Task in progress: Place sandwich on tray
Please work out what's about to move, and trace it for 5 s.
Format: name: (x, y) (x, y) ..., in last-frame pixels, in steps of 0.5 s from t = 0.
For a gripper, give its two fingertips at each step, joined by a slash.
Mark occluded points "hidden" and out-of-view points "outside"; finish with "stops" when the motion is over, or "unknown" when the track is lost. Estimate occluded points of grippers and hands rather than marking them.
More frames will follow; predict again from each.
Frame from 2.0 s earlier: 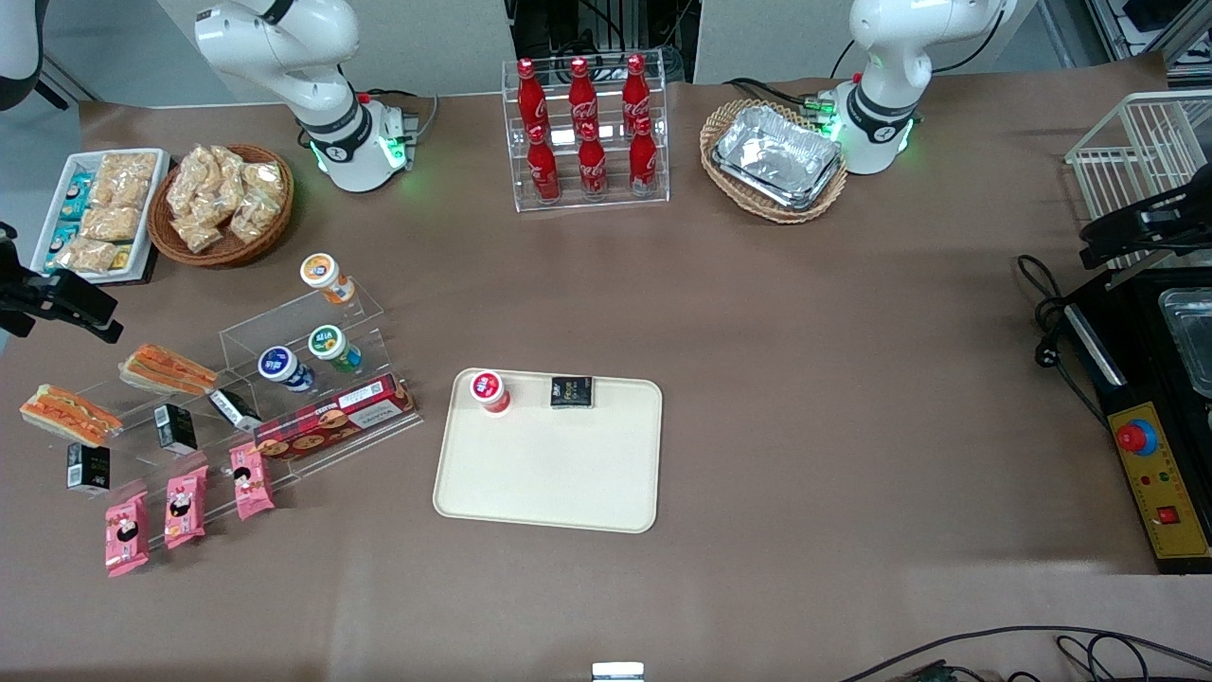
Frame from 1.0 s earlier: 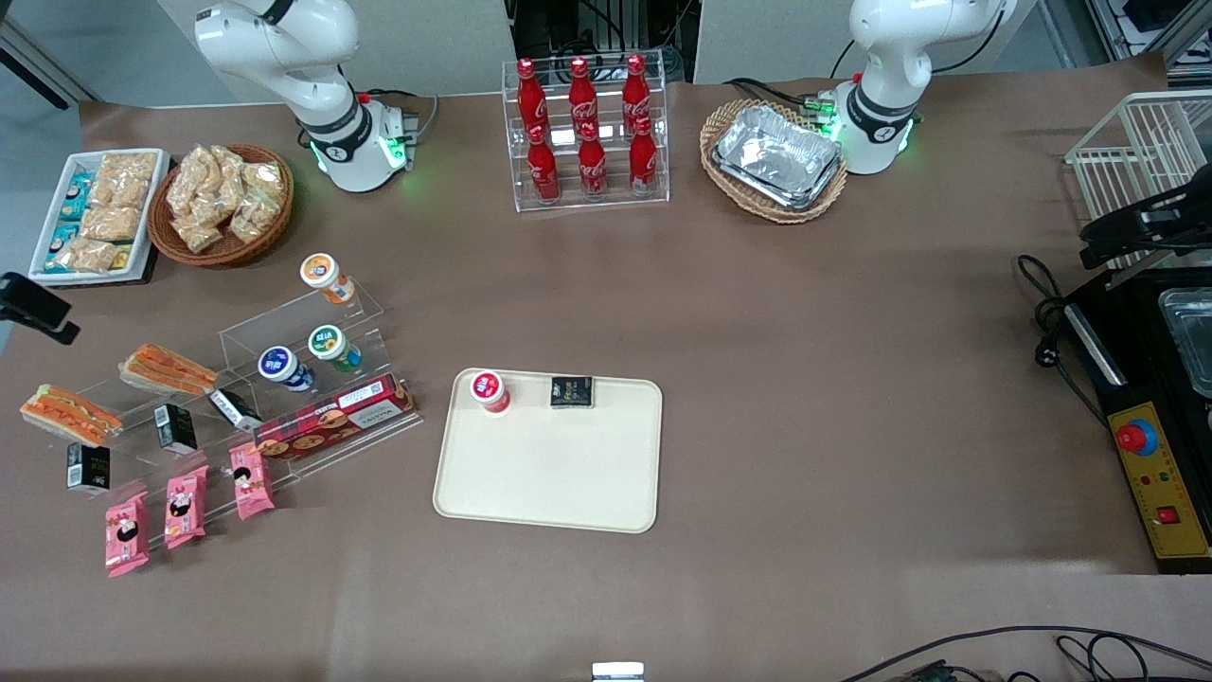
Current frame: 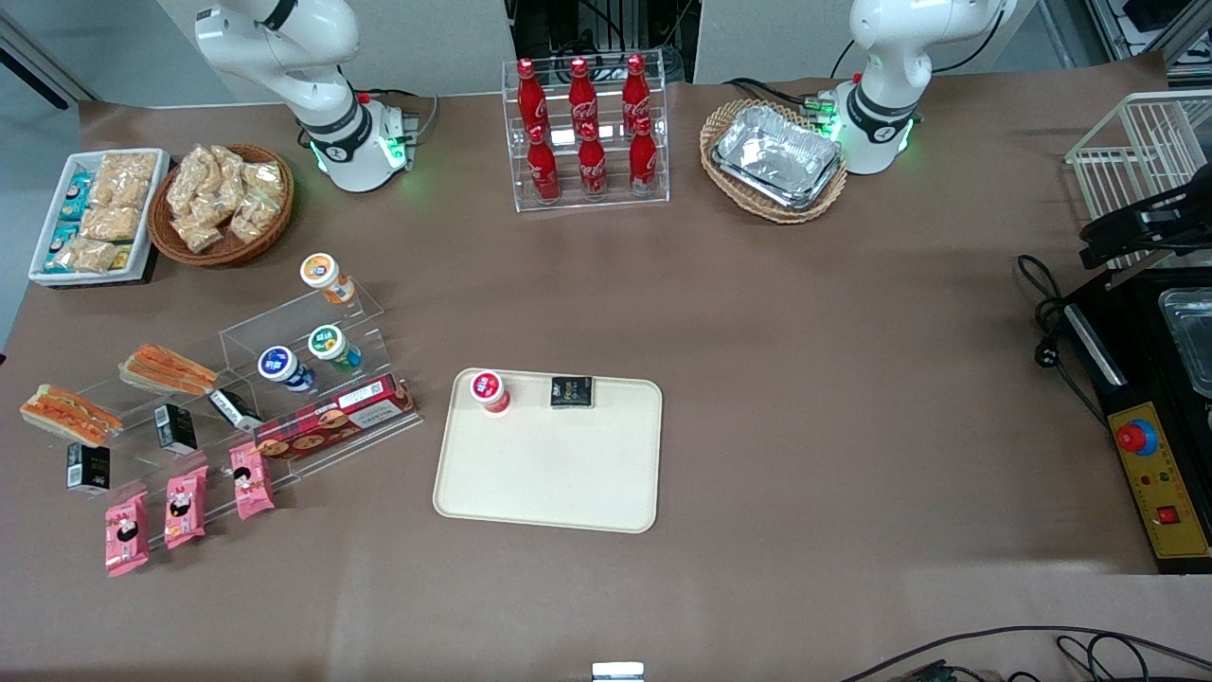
wrapped triangular sandwich: (72, 413) (72, 413) (72, 413) (72, 413) (72, 413) (72, 413) (72, 413) (71, 414) (60, 422) (49, 431) (59, 443)
black two-finger gripper: outside outside outside outside outside (36, 378)/(3, 434) (51, 383)/(11, 439) (63, 387)/(19, 443) (51, 397)/(18, 440) (40, 406)/(17, 436) (45, 417)/(28, 447)

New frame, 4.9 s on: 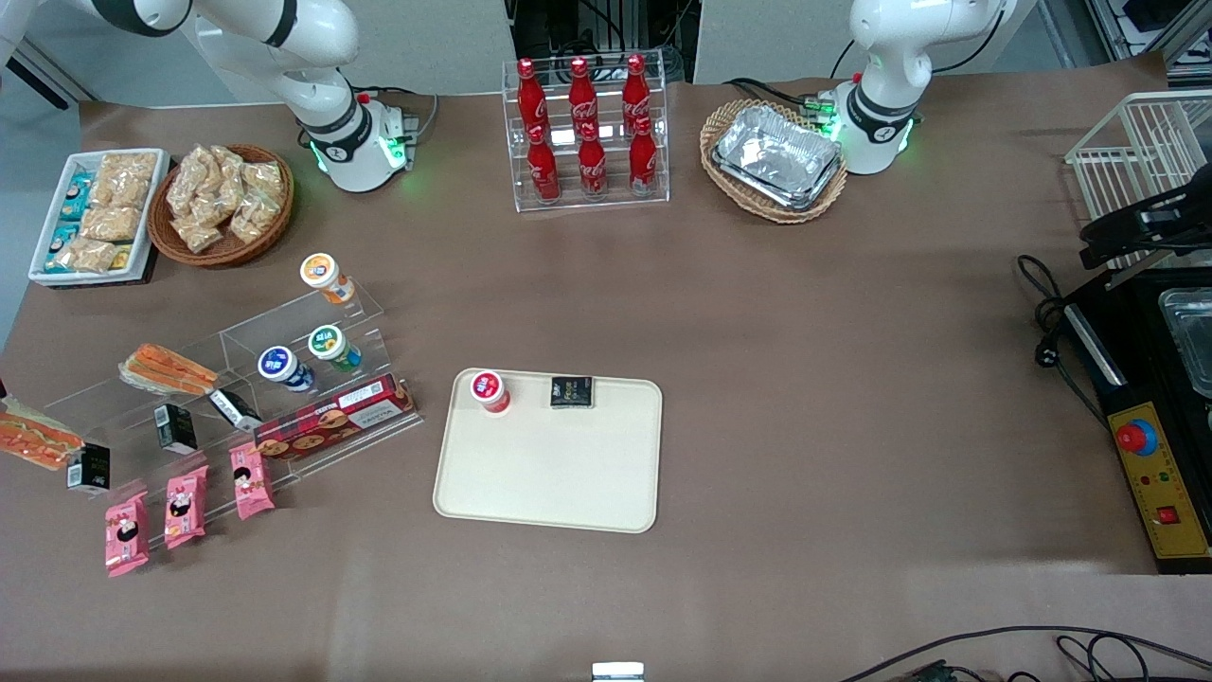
wrapped triangular sandwich: (30, 436) (152, 460) (321, 459) (409, 467) (497, 475) (545, 479) stops
black two-finger gripper: (17, 409)/(2, 439) (136, 436)/(115, 466) (313, 438)/(291, 470) (409, 447)/(387, 478) (505, 456)/(484, 487) (558, 460)/(537, 491) (563, 456)/(533, 499) (569, 450)/(529, 505) (540, 447)/(493, 504) (507, 419)/(453, 480) (454, 345)/(421, 396)

